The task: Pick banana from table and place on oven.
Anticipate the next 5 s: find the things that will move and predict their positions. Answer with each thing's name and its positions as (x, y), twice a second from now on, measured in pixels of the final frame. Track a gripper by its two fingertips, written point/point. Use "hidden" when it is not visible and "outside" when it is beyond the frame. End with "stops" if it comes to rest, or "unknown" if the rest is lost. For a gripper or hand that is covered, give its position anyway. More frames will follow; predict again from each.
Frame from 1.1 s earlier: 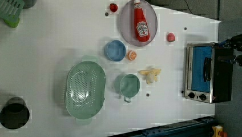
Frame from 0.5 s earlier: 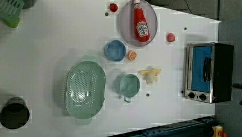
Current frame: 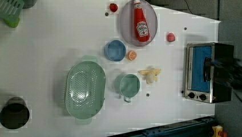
yellow plush peeled banana: (150, 75) (150, 75) (150, 75) (149, 75) (163, 73) (192, 68) (221, 63) (234, 67) (231, 77) (228, 75) (226, 68)
black two-finger gripper: (206, 64)/(214, 80) (165, 69)/(175, 81) (152, 70)/(161, 81) (146, 71)/(154, 79) (159, 70)/(165, 75) (189, 63)/(193, 67) (220, 57)/(222, 59) (233, 61)/(234, 63) (229, 74)/(233, 77) (230, 70)/(235, 77) (232, 64)/(239, 77)

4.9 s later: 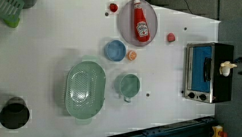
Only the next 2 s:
black two-finger gripper: (234, 61)/(238, 73) (234, 63)/(241, 78) (233, 62)/(239, 79) (223, 66)/(232, 86) (220, 67)/(229, 86)

